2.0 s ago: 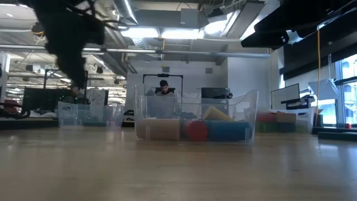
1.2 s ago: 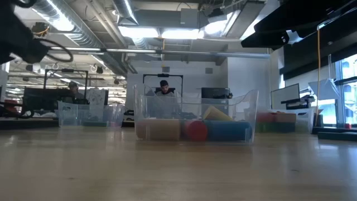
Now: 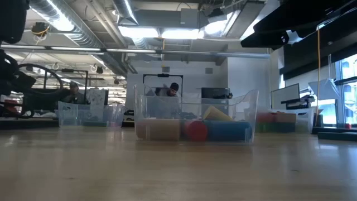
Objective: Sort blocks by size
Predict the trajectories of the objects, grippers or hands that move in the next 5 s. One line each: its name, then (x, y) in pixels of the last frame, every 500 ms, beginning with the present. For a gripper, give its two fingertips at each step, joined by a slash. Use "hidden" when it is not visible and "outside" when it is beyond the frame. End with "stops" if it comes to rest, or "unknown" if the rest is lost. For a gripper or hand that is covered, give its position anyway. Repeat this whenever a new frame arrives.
flat blue block: hidden hidden (4, 120) (40, 100) (84, 76) (102, 83) (104, 98) (103, 108) (103, 110) (98, 117) (96, 121)
robot's left gripper: outside outside outside (37, 98)/(33, 99) (87, 77)/(90, 78) (101, 82)/(107, 83) (106, 96)/(112, 97) (102, 107)/(108, 108) (102, 108)/(109, 110) (102, 109)/(109, 110) (99, 106)/(109, 108)
robot's right gripper: (253, 30)/(242, 45) (253, 30)/(242, 45) (253, 31)/(242, 45) (250, 32)/(241, 45) (249, 32)/(241, 45) (249, 33)/(241, 46) (249, 33)/(241, 46) (250, 37)/(242, 49) stops

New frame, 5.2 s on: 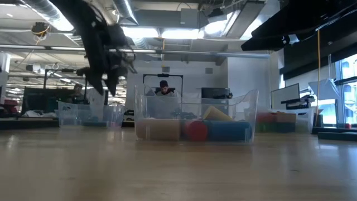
robot's left gripper: (104, 95)/(114, 96) (112, 74)/(117, 68) (88, 70)/(84, 58) (19, 75)/(9, 57) outside outside outside outside outside outside outside

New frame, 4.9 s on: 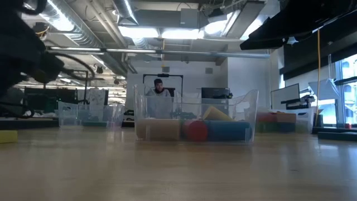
flat yellow block: (6, 136) (6, 136) (6, 136) (31, 108) (61, 82) (102, 66) (107, 81) (100, 97) (95, 108) (94, 114) (94, 120)
robot's left gripper: outside outside outside outside (62, 83)/(65, 81) (102, 68)/(106, 67) (104, 81)/(109, 82) (96, 103)/(102, 104) (93, 106)/(98, 108) (92, 107)/(101, 109) (99, 89)/(108, 89)

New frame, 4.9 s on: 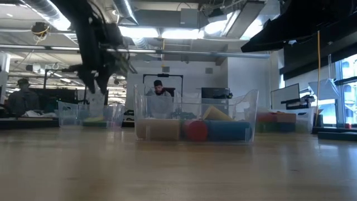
robot's left gripper: (95, 94)/(104, 95) (100, 80)/(104, 75) (58, 70)/(52, 61) outside outside outside outside outside outside outside outside

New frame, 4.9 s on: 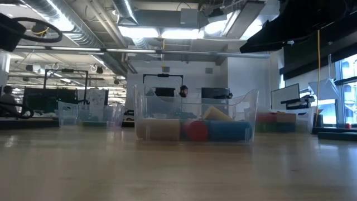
flat blue block: hidden hidden hidden (2, 103) (36, 89) (93, 67) (100, 86) (93, 119) stops
robot's left gripper: outside outside outside outside (69, 72)/(69, 68) (101, 64)/(105, 63) (106, 76)/(111, 77) (100, 86)/(109, 87) (122, 73)/(128, 68) (118, 66)/(112, 55) (63, 92)/(49, 86)

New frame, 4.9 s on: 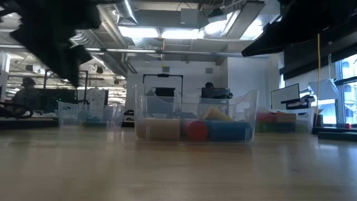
robot's left gripper: (80, 85)/(67, 78) outside outside outside outside outside outside outside outside outside outside

